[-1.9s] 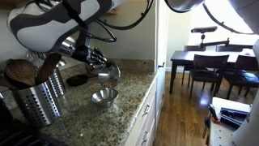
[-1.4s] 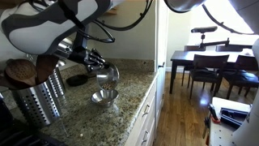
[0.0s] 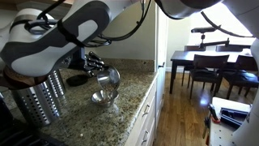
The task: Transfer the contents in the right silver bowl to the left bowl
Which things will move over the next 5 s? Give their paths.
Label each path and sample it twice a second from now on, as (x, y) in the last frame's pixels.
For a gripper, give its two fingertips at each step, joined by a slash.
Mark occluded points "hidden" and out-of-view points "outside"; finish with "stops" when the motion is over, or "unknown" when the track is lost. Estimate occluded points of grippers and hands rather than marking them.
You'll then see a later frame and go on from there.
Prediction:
silver bowl: (108, 78) (109, 79) (108, 77) (107, 76) (107, 75) (109, 73) (111, 71) (112, 68) (114, 65) (119, 66) (125, 67)
brown cereal pieces: (108, 91) (107, 97) (106, 99) stops
gripper: (107, 67)/(107, 68) (107, 68)/(107, 69) (106, 66)/(106, 67) (105, 64)/(105, 65) (105, 63)/(105, 64) (106, 63)/(106, 64) (109, 59)/(109, 60) (112, 57)/(112, 58) (115, 55)/(115, 56) (122, 54)/(121, 55) (129, 56)/(128, 57)

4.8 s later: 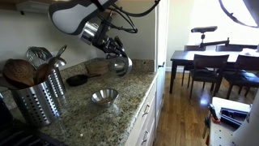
silver bowl: (122, 66) (129, 68) (135, 71) (138, 73) (140, 76) (138, 77) (134, 77) (129, 78) (127, 79) (126, 80) (127, 82)
gripper: (126, 55)/(125, 57) (133, 58)/(132, 59) (139, 61)/(139, 62) (144, 65)/(144, 66) (148, 69)/(147, 70) (146, 71)/(145, 72) (142, 73)/(141, 73) (138, 74)/(137, 74) (137, 76)/(136, 76) (136, 78)/(135, 78) (136, 79)/(135, 79)

